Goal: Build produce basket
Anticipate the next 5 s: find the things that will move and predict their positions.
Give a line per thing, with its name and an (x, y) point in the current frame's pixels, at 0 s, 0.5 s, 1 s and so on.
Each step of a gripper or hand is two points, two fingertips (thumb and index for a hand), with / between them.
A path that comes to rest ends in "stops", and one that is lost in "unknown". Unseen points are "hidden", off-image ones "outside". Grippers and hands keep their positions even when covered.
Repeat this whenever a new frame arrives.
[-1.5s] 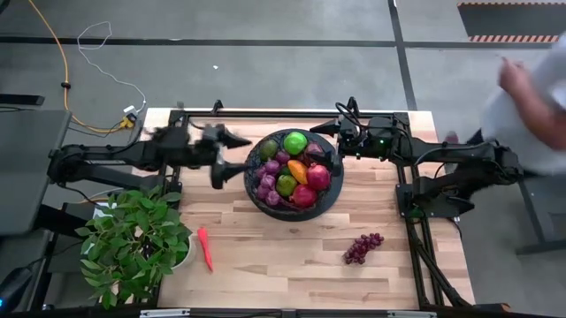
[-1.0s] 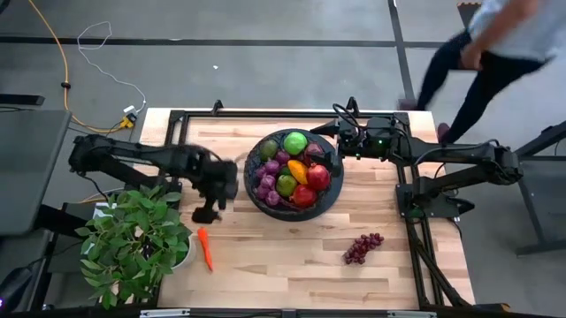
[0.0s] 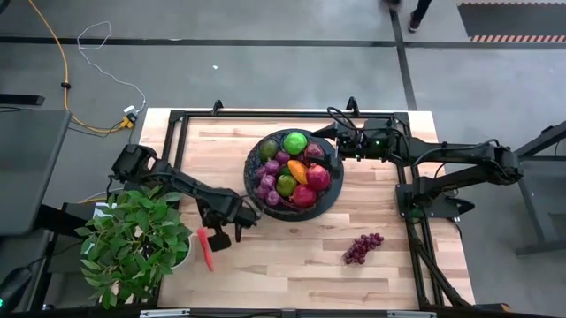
orange carrot: (205, 247) (213, 244) (221, 241) (229, 238) (230, 238) (230, 238) (229, 238) (229, 238) (224, 239) (238, 204) (251, 179)
robot's left gripper: (204, 222)/(210, 241) (199, 233)/(200, 237) (203, 237)/(203, 237) (226, 225)/(226, 225) (227, 224)/(229, 227) (222, 219)/(235, 226) (223, 221)/(237, 226) (225, 221)/(234, 224) (229, 220)/(233, 222) (244, 197)/(246, 200) (249, 130)/(249, 137)

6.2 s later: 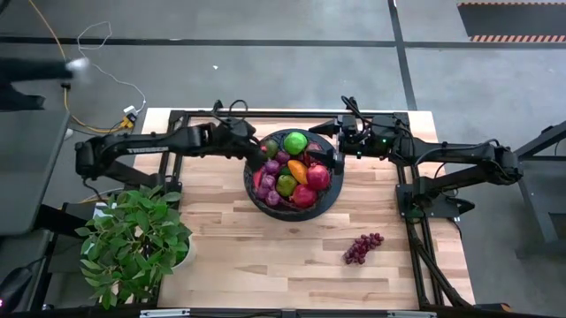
robot's left gripper: (261, 148)/(265, 152) (257, 150)/(264, 156) (253, 114)/(257, 125) (244, 127)/(244, 142) stops
robot's right gripper: (306, 150)/(309, 130) (306, 151)/(309, 131) (308, 143)/(310, 121) (309, 145)/(310, 124) (310, 152)/(311, 132) (337, 191)/(340, 173) (370, 230)/(377, 212) (373, 246)/(378, 227) (372, 244)/(375, 225) (371, 240)/(373, 221) (370, 236)/(370, 222)

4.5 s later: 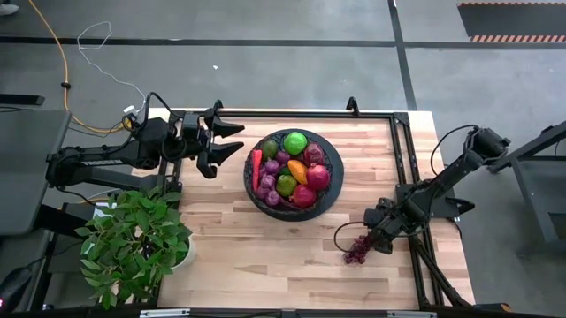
purple grape bunch: (361, 248) (360, 246) (359, 246) (360, 246) (360, 246) (359, 246) (359, 248) (355, 237) (338, 193) (321, 162) (310, 163)
robot's left gripper: (244, 128)/(244, 143) (245, 129)/(244, 144) (245, 129)/(245, 144) (245, 129)/(245, 144) (245, 129)/(245, 144) (245, 129)/(245, 144) (246, 130)/(245, 146) (246, 130)/(245, 146) (242, 126)/(241, 141) (236, 121)/(233, 139) (238, 123)/(235, 141)
robot's right gripper: (371, 240)/(373, 221) (370, 236)/(370, 222) (368, 230)/(368, 229) (364, 223)/(364, 223) (363, 238)/(363, 229) (364, 244)/(363, 233) (361, 242)/(361, 237) (359, 238)/(359, 237) (336, 191)/(336, 191) (334, 150)/(334, 150) (333, 150)/(333, 150)

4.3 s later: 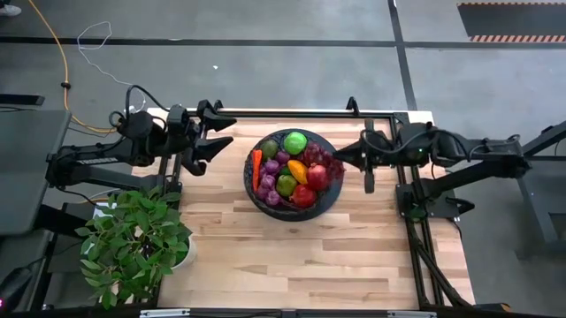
purple grape bunch: (325, 162) (314, 163) (303, 164) (294, 167) (290, 173) stops
robot's left gripper: (236, 121)/(233, 138) (238, 123)/(235, 141) (239, 125)/(237, 142) (239, 125)/(237, 142) (240, 125)/(237, 143) (241, 128)/(239, 145) (242, 130)/(240, 147) (243, 132)/(241, 148) (241, 172)/(241, 172) (216, 171)/(216, 171) (213, 177)/(213, 177)
robot's right gripper: (334, 156)/(334, 156) (333, 149)/(333, 149) (317, 155)/(317, 155) (293, 160)/(293, 160) (293, 161)/(293, 161) (295, 153)/(300, 138) (316, 152)/(319, 138) stops

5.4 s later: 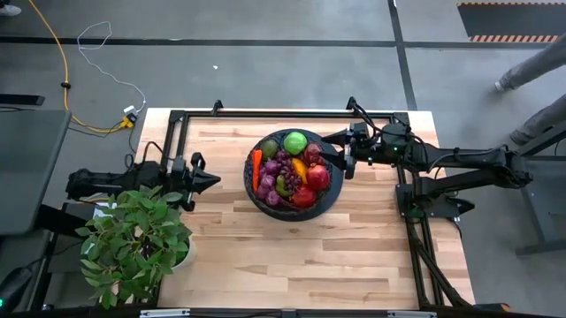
human hand: outside outside outside outside outside outside outside (2, 266)/(19, 264) (4, 268)/(21, 266) (7, 271)/(25, 270) (11, 275)/(28, 274)
robot's right gripper: (319, 152)/(321, 139) (319, 160)/(321, 149) (348, 172)/(348, 171) (368, 170)/(368, 170) (357, 181)/(357, 181) stops

